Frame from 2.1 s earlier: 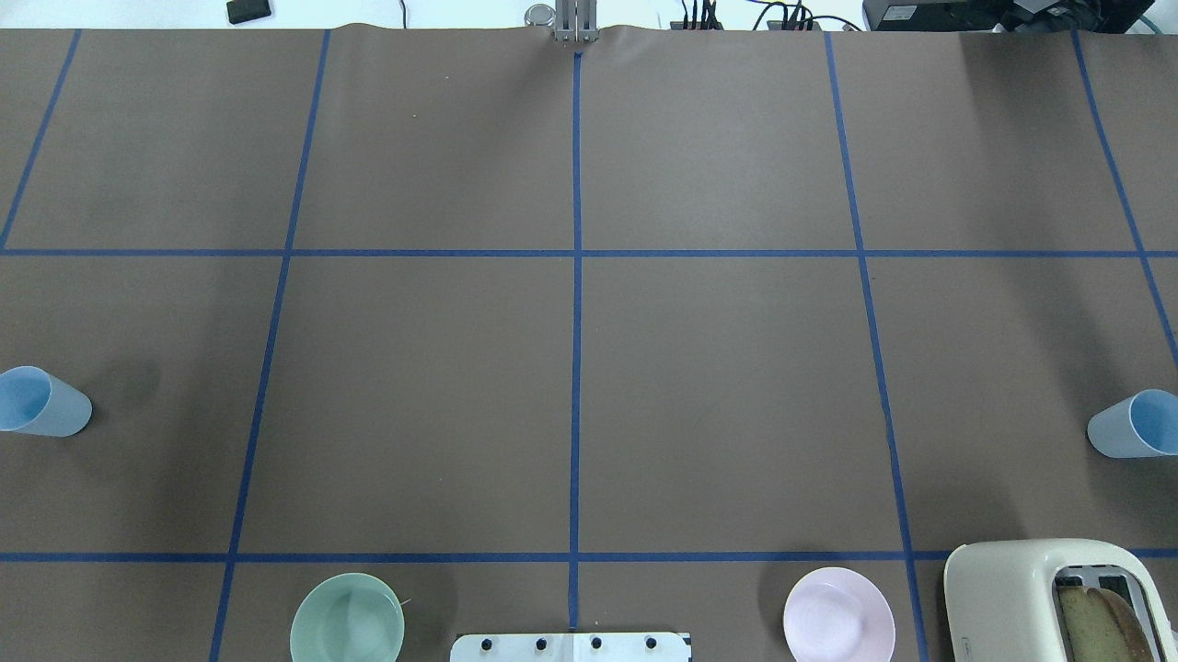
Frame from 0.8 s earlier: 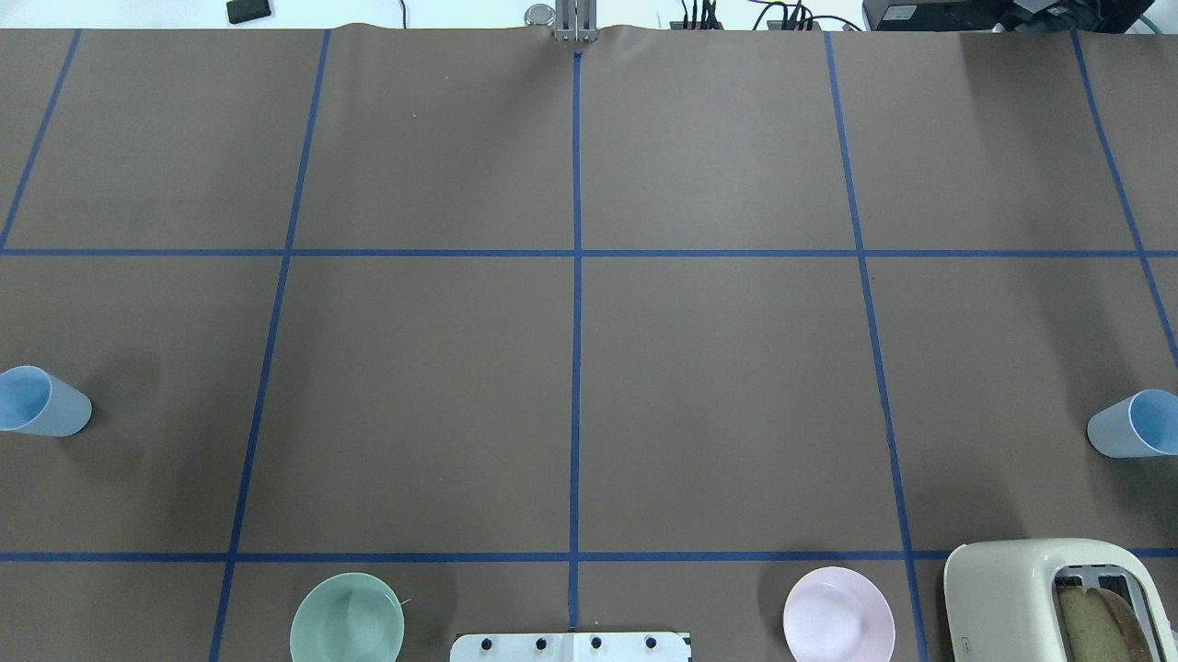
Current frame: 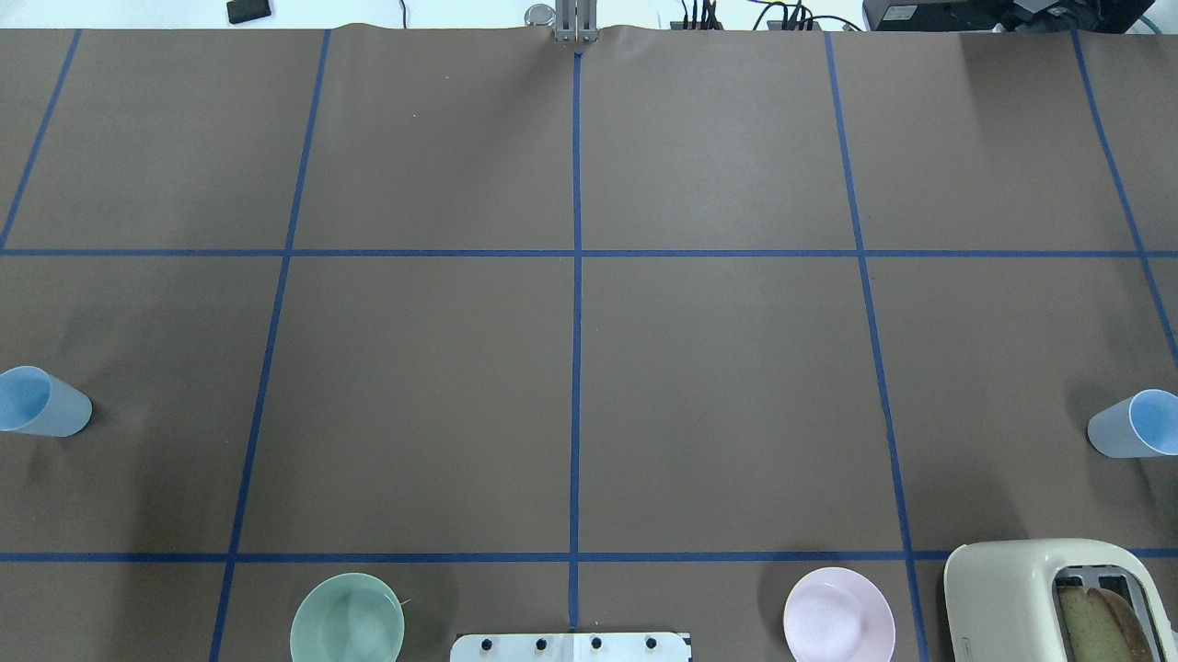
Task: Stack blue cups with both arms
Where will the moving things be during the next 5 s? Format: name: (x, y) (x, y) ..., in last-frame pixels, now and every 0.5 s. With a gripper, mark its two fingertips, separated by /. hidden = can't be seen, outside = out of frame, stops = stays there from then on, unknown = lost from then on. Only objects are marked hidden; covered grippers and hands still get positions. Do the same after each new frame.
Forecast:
light blue cup: (41, 401) (41, 401) (41, 402) (42, 413) (84, 382) (175, 336) (319, 331) (437, 339) (489, 344) (539, 351) (573, 359)
light blue cup: (1137, 425) (1137, 425) (1137, 425) (1137, 425) (1137, 425) (1137, 425) (1137, 425) (1135, 420) (1130, 407) (1120, 384) (1092, 309)
robot's left gripper: outside outside/(0, 404) outside/(10, 416) (2, 413)/(3, 413) (43, 387)/(45, 387) (130, 336)/(132, 336) (301, 348)/(303, 348) (412, 347)/(414, 346) (467, 351)/(470, 350) (506, 360)/(508, 360) (540, 366)/(543, 365)
robot's right gripper: outside outside outside outside outside outside (1168, 410)/outside (1154, 414)/outside (1160, 401)/(1161, 400) (1147, 375)/(1149, 374) (1120, 298)/(1122, 297)

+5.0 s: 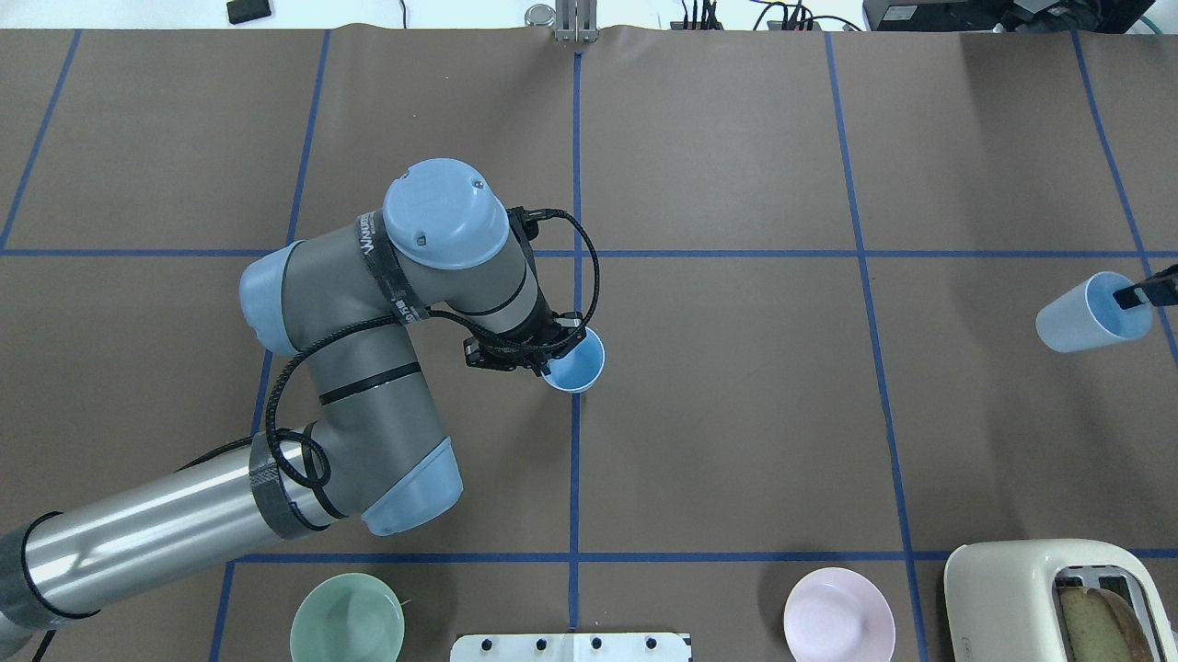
light blue cup: (1093, 313) (1054, 238) (982, 192) (856, 228) (729, 264) (605, 300) (593, 318) (580, 337) (577, 345) stops
robot's left gripper: (540, 366)/(542, 365) (547, 365)/(550, 364) (542, 366)/(555, 363) (503, 353)/(564, 340) (408, 328)/(481, 317) (321, 313)/(393, 308) (301, 310)/(374, 306) (300, 310)/(373, 306) (298, 309)/(371, 304) (246, 281)/(319, 278) (129, 239)/(202, 246)
robot's right gripper: (1121, 301)/(1123, 300) (1092, 222)/(1093, 221) (1017, 176)/(1018, 175) (873, 186)/(875, 186) (730, 244)/(732, 244) (637, 289)/(639, 289) (611, 316)/(613, 316) (607, 328)/(609, 327) (595, 328)/(631, 318) (643, 248)/(715, 235) (769, 156)/(842, 154)

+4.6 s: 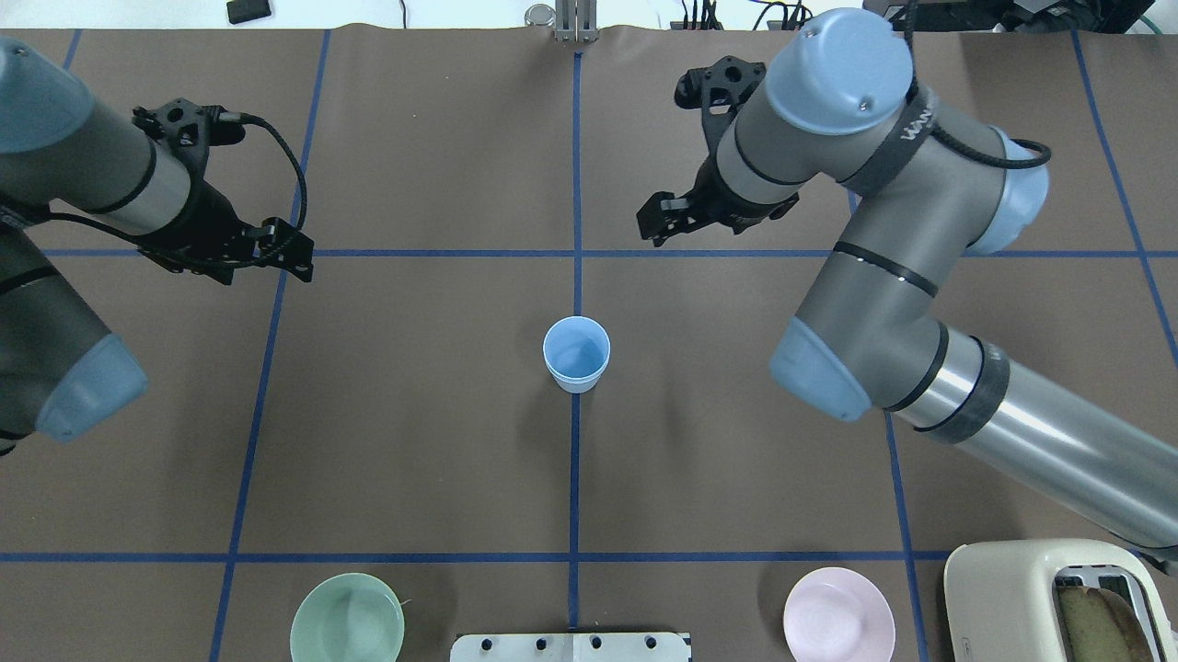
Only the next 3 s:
robot's left gripper: (233, 275)/(306, 274) (109, 234)/(181, 243) outside/(10, 215) outside outside outside outside
robot's right gripper: (659, 236)/(732, 225) (782, 148)/(855, 147) (934, 167)/(1007, 160) (1100, 185)/(1174, 183) outside outside outside

